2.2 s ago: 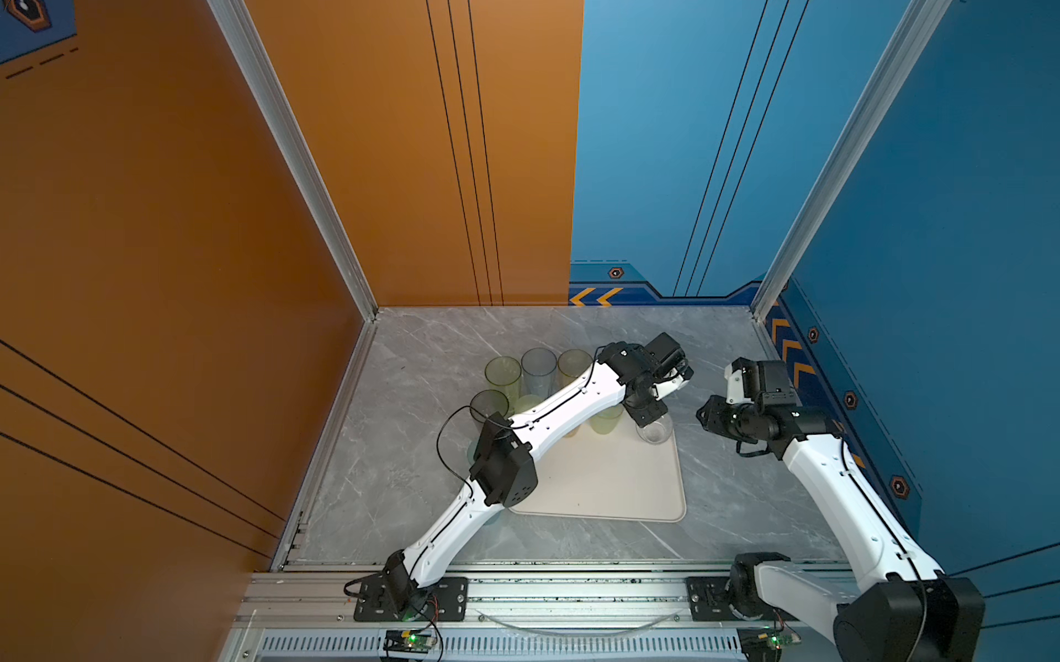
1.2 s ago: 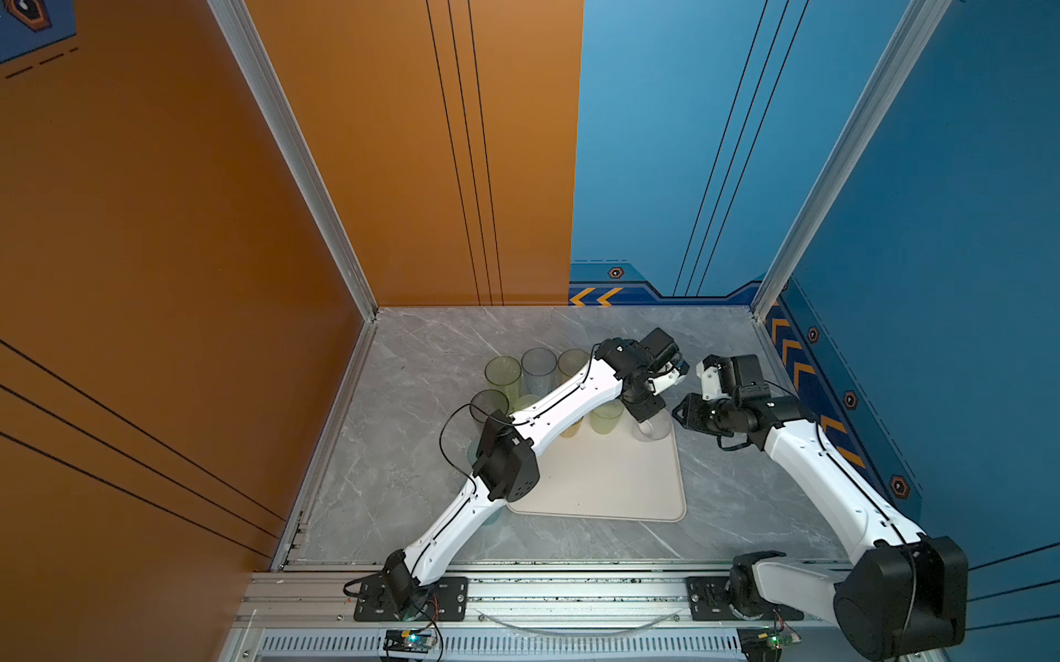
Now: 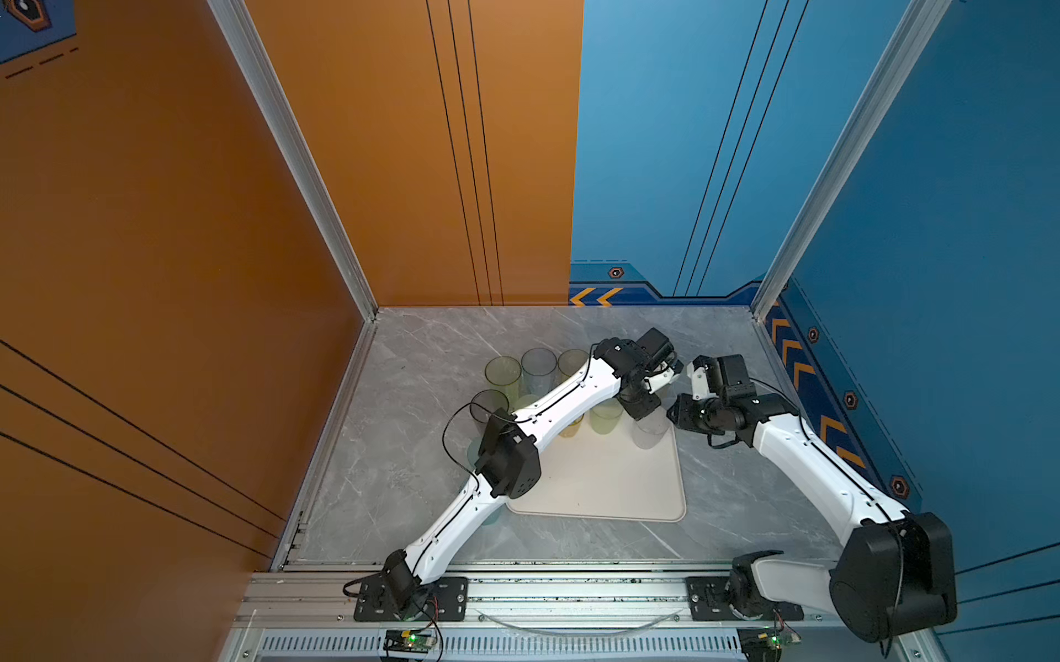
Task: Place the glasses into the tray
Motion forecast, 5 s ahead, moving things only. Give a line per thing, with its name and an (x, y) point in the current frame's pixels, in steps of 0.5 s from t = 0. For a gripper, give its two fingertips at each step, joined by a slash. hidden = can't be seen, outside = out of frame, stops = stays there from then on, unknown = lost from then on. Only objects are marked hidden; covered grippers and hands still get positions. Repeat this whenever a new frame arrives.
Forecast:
robot's left gripper: (639, 404)/(644, 411) (643, 397)/(648, 404) (625, 381)/(631, 388) (580, 384)/(587, 391) (564, 391)/(571, 398) (556, 393)/(564, 400) (550, 391)/(559, 398) (536, 394)/(545, 401) (485, 384)/(495, 388) (438, 407)/(450, 408) (451, 403)/(462, 405)
robot's right gripper: (669, 414)/(679, 416) (667, 418)/(675, 419) (666, 419)/(674, 420) (661, 418)/(665, 418) (667, 415)/(668, 415) (669, 407)/(670, 407) (666, 404)/(675, 405) (669, 392)/(680, 393) (657, 385)/(669, 384) (553, 472)/(563, 465) (500, 486)/(510, 478)

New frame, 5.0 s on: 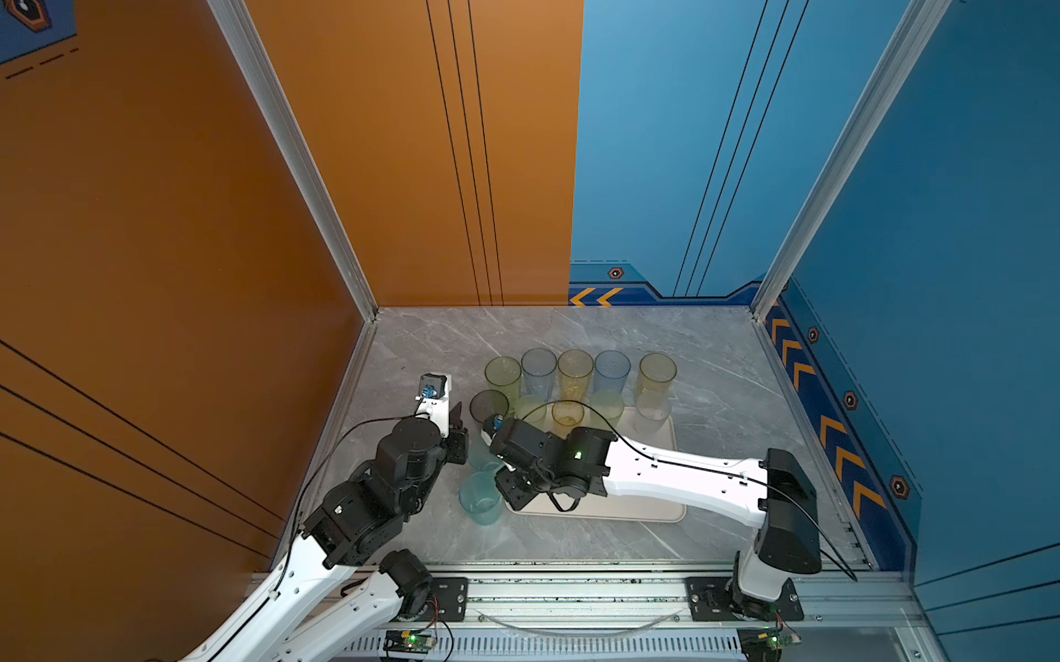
teal glass: (482, 498) (482, 498) (482, 498) (482, 498) (483, 498) (486, 496) (551, 471) (636, 441) (665, 439) stops
robot's left gripper: (451, 403)/(462, 405) (428, 393)/(441, 395) (427, 392)/(441, 394) (423, 392)/(440, 395) (422, 392)/(439, 396) (421, 392)/(438, 396) (426, 394)/(446, 399) (429, 394)/(451, 399) (433, 391)/(454, 394) (446, 392)/(465, 396) (449, 393)/(468, 396)
robot's right gripper: (500, 486)/(510, 478) (498, 490)/(508, 482) (493, 487)/(502, 480) (495, 485)/(502, 480) (496, 487)/(500, 484) (501, 484)/(502, 484) (558, 458)/(559, 457) (660, 437)/(661, 437) (685, 438)/(687, 438) stops

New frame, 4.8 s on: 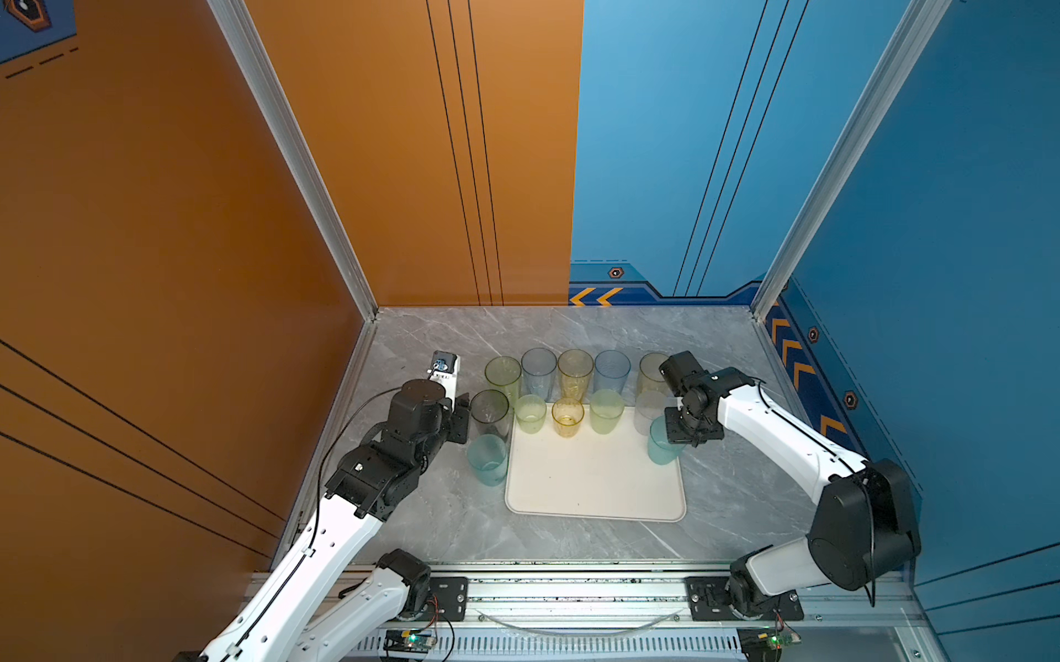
robot's left gripper: (448, 393)/(467, 396) (449, 391)/(468, 395) (449, 399)/(466, 403) (458, 417)/(470, 419) (460, 428)/(470, 429) (460, 439)/(471, 440) (462, 449)/(473, 450) (463, 451)/(474, 451) stops
robot's right gripper: (686, 436)/(687, 436) (682, 436)/(690, 436) (681, 432)/(695, 432) (693, 405)/(713, 408) (680, 407)/(698, 408) (674, 405)/(693, 407) (671, 406)/(689, 407) stops

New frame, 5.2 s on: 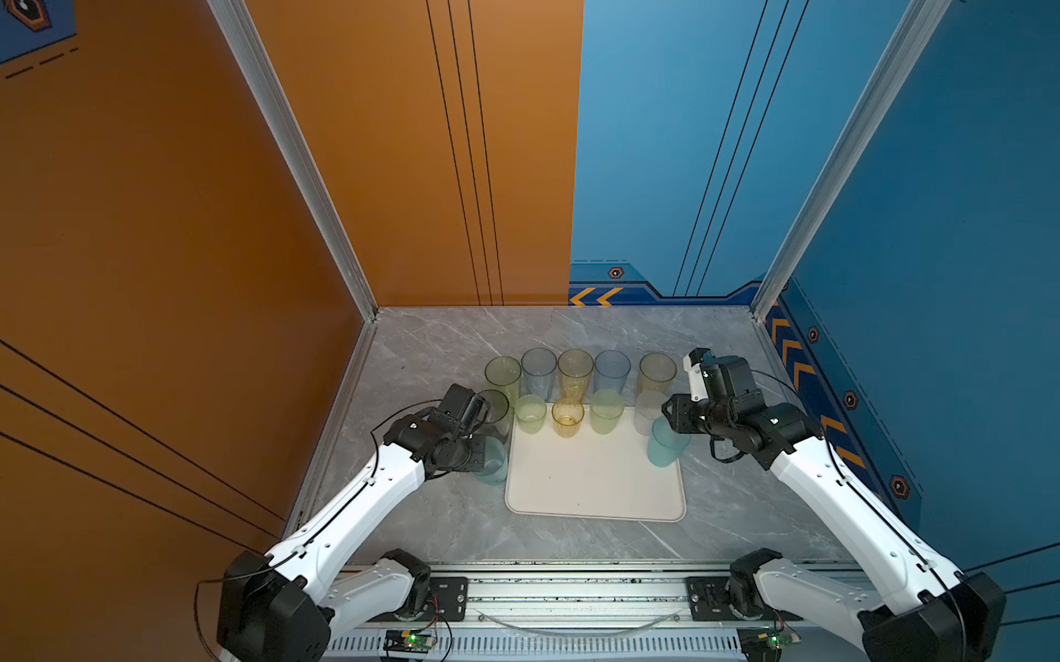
teal glass: (489, 460) (540, 451) (591, 442) (623, 440) stops
robot's left gripper: (469, 455)/(471, 455) (486, 436)/(488, 437) (570, 426)/(571, 427) (611, 424)/(612, 425) (615, 419)/(616, 420) (617, 420)/(618, 422) (618, 420)/(621, 422) (616, 418)/(623, 424) (615, 417)/(624, 425) (615, 417)/(624, 425) (617, 398)/(626, 406)

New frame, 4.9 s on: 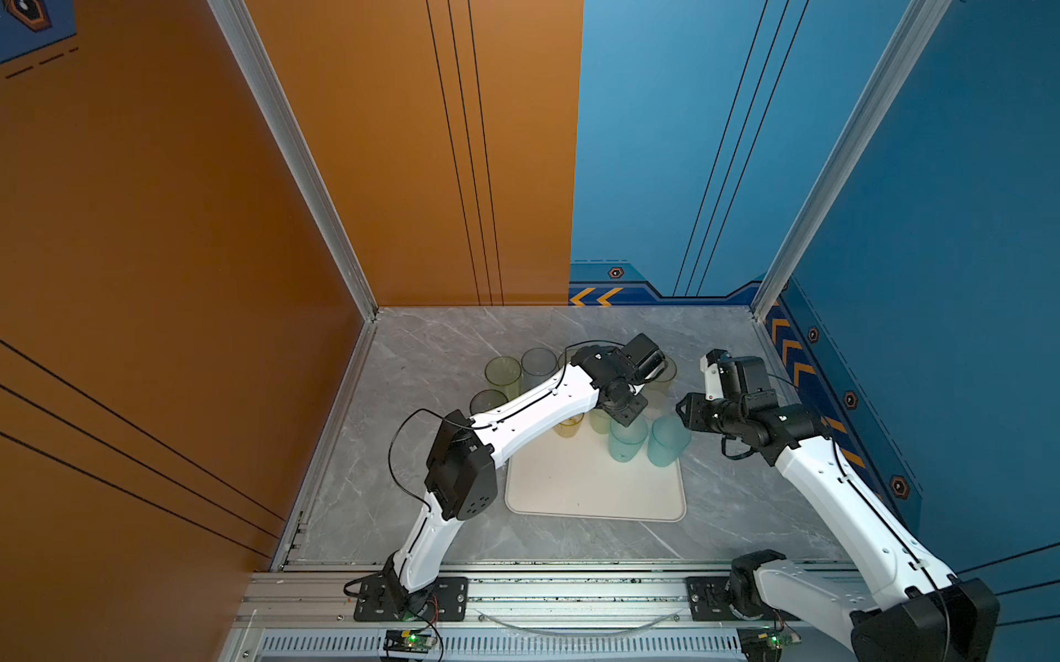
dark grey glass: (492, 417) (492, 417) (492, 417) (492, 417) (492, 417) (492, 417) (491, 417) (489, 418) (501, 413) (541, 423) (578, 427)
robot's left gripper: (619, 403)/(628, 411) (583, 380)/(591, 386) (487, 384)/(496, 386) (462, 401)/(471, 402) (469, 402)/(477, 403) (470, 405)/(477, 405) (474, 407)/(477, 407) (470, 413)/(472, 413) (483, 406)/(486, 407) (535, 415)/(537, 416) (563, 414)/(565, 415)

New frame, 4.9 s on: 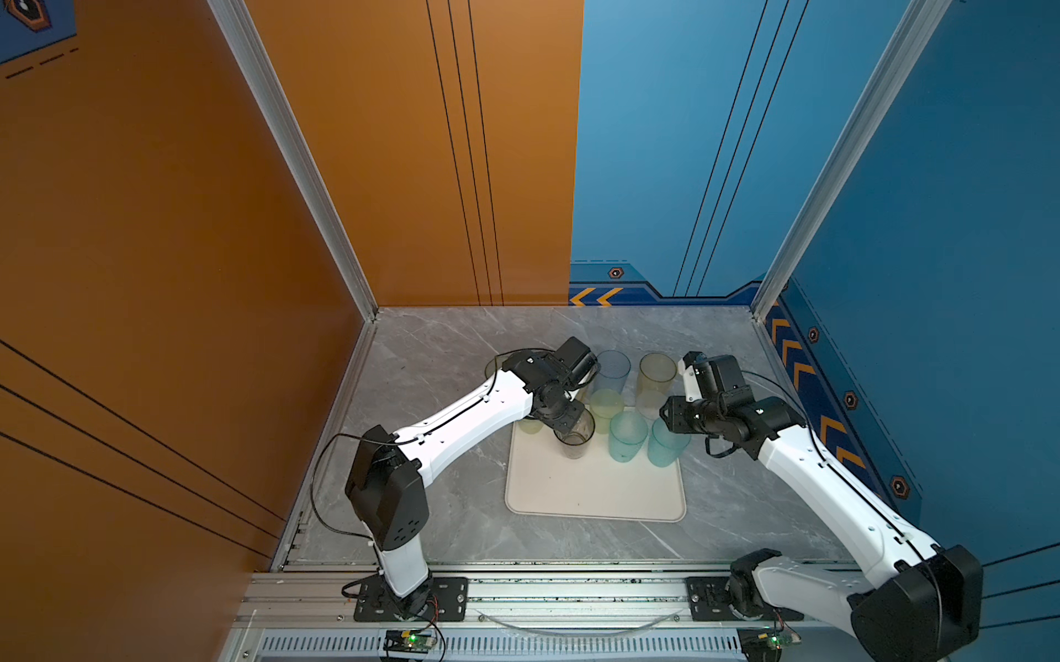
robot's left gripper: (559, 417)/(562, 418) (571, 416)/(573, 417) (574, 414)/(576, 415) (576, 413)/(578, 415) (571, 414)/(579, 420) (571, 411)/(581, 418) (571, 398)/(581, 406) (532, 383)/(543, 388) (498, 379)/(510, 381) stops
robot's right gripper: (662, 412)/(679, 413) (665, 411)/(682, 412) (665, 411)/(682, 412) (667, 411)/(684, 412) (667, 411)/(684, 412) (666, 411)/(684, 412) (667, 411)/(684, 412) (684, 385)/(700, 387) (679, 361)/(691, 363) (673, 365)/(685, 366) (671, 368)/(681, 369)

